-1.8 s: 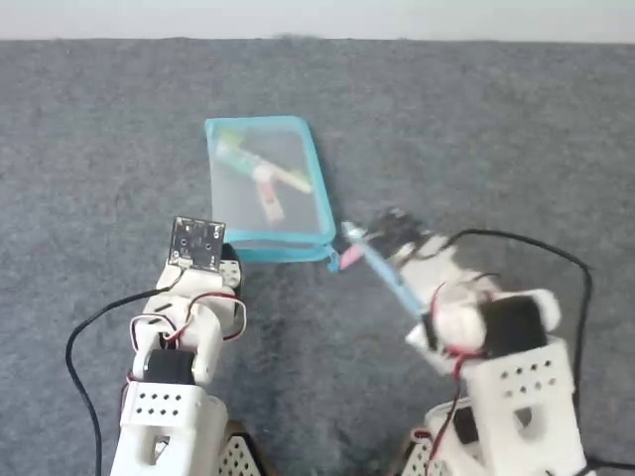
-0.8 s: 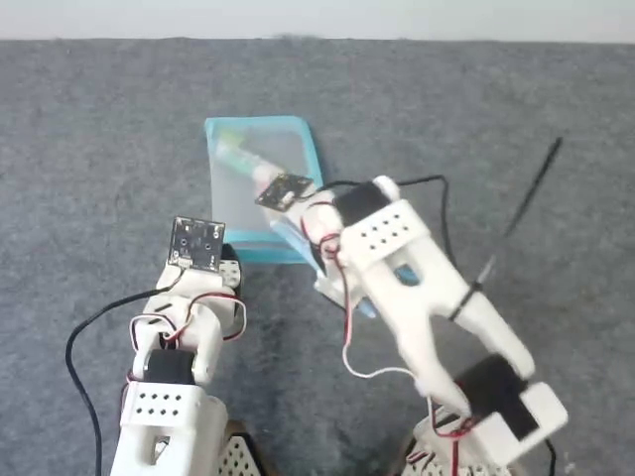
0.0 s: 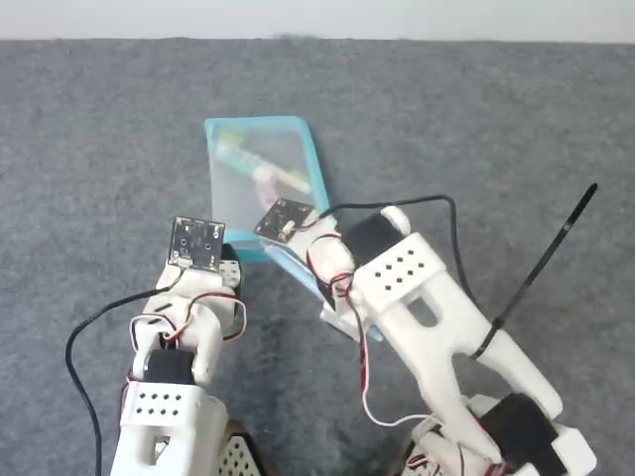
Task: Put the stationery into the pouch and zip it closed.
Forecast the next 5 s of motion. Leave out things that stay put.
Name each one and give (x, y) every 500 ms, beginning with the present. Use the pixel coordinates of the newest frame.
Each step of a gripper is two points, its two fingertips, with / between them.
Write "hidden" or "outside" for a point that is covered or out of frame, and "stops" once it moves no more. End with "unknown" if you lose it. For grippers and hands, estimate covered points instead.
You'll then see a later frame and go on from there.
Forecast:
blue mesh zipper pouch: (270, 188) (270, 188) (260, 184) (241, 186) (228, 187) (237, 187) (246, 187) stops
light blue pen: (323, 293) (308, 263) (274, 219) (244, 212) (221, 206) (231, 206) (241, 206) stops
left gripper: (222, 243)/(228, 243) (222, 243)/(228, 243) (241, 244)/(247, 245) (195, 235)/(202, 235) (162, 229)/(169, 228) (179, 231)/(186, 231) (196, 234)/(203, 234) stops
right gripper: (308, 283)/(316, 275) (292, 253)/(301, 245) (260, 208)/(269, 200) (306, 184)/(322, 173) (338, 173)/(358, 161) (316, 214)/(330, 205) (294, 256)/(302, 249) (305, 245)/(317, 235) (313, 249)/(327, 238) (297, 247)/(308, 237) (293, 245)/(302, 237)

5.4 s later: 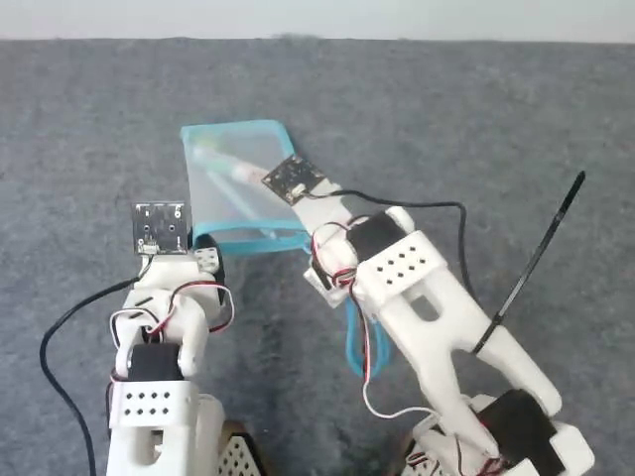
blue mesh zipper pouch: (246, 187) (248, 185) (248, 185) (251, 185) (275, 189) (273, 191) (270, 191) (263, 189) (260, 188) (281, 192) (281, 194)
light blue pen: (241, 206) (245, 195) (247, 195) (251, 194) (273, 194) (269, 197) (265, 197) (261, 196) (260, 196) (276, 204) (276, 204)
left gripper: (196, 234)/(203, 234) (195, 230)/(202, 230) (195, 230)/(202, 230) (201, 231)/(208, 231) (231, 238)/(238, 239) (222, 238)/(229, 238) (215, 237)/(222, 237) stops
right gripper: (311, 248)/(319, 241) (295, 263)/(303, 256) (292, 244)/(299, 237) (301, 231)/(309, 224) (291, 229)/(299, 222) (308, 234)/(316, 228) (293, 250)/(301, 243) (303, 241)/(311, 234) (301, 236)/(309, 229) (274, 260)/(281, 253) (284, 276)/(297, 262)

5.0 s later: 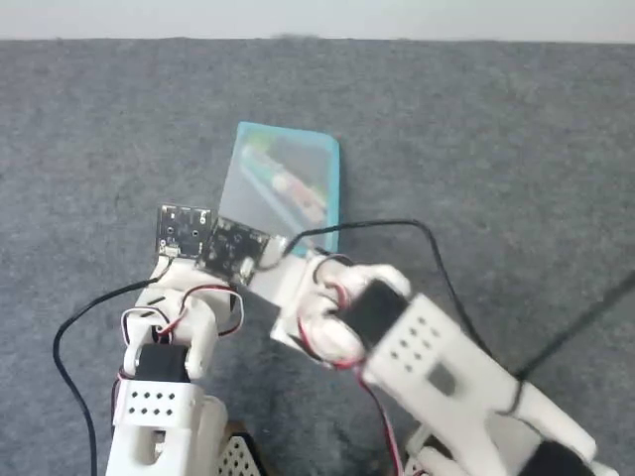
blue mesh zipper pouch: (281, 194) (281, 194) (280, 194) (277, 191) (274, 188) (274, 183) (272, 181) (271, 186) (270, 189) (286, 188) (298, 191)
light blue pen: (276, 204) (276, 204) (275, 202) (273, 199) (274, 196) (281, 193) (286, 191) (284, 195) (285, 196) (298, 198) (305, 200)
left gripper: (214, 238)/(221, 238) (214, 239)/(221, 239) (214, 238)/(221, 238) (211, 234)/(218, 234) (213, 232)/(229, 236) (227, 236)/(267, 250) (240, 240)/(293, 261) (252, 247)/(272, 255) (247, 247)/(253, 249) (221, 241)/(228, 242) (220, 242)/(227, 244)
right gripper: (284, 276)/(297, 262) (309, 270)/(337, 226) (313, 261)/(343, 205) (308, 242)/(330, 203) (305, 225)/(320, 205) (300, 215)/(311, 202) (296, 210)/(304, 203) (294, 228)/(302, 221) (296, 235)/(304, 228) (316, 229)/(324, 222) (351, 223)/(361, 216)

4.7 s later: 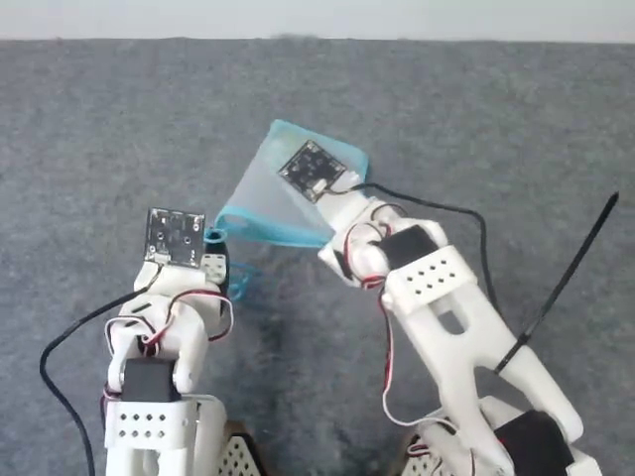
blue mesh zipper pouch: (294, 187) (301, 193) (313, 200) (338, 213) (340, 210) (339, 209) (339, 209) (336, 214) stops
light blue pen: (305, 198) (306, 201) (311, 205) (335, 217) (334, 214) (333, 213) (334, 213) (333, 220) stops
left gripper: (209, 238)/(216, 239) (227, 245)/(234, 247) (251, 257)/(259, 260) (300, 288)/(314, 295) (293, 271)/(305, 277) (289, 265)/(300, 270) (290, 265)/(301, 270) (264, 247)/(310, 274) (252, 240)/(269, 247) (209, 232)/(225, 231) (169, 226)/(197, 225)
right gripper: (325, 226)/(333, 219) (368, 221)/(379, 214) (402, 218)/(416, 211) (402, 226)/(416, 219) (402, 226)/(416, 219) (402, 226)/(416, 219) (402, 228)/(416, 221) (402, 228)/(416, 221) (402, 228)/(416, 221) (416, 245)/(428, 240) (435, 268)/(444, 265)

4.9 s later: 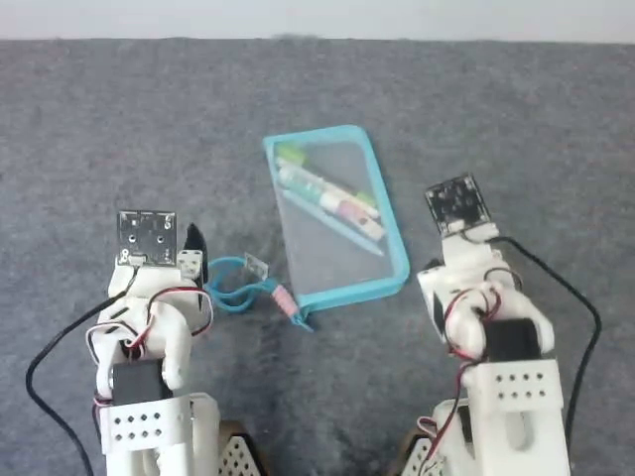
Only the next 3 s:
left gripper: (167, 224)/(192, 222) (177, 233)/(213, 237) (183, 241)/(209, 244) (189, 248)/(205, 250) (195, 256)/(200, 257) stops
right gripper: (431, 262)/(440, 259) (454, 294)/(463, 291) (451, 300)/(460, 297) (448, 307)/(456, 304) (444, 313)/(452, 310) (444, 326)/(452, 323) (444, 328)/(452, 325)

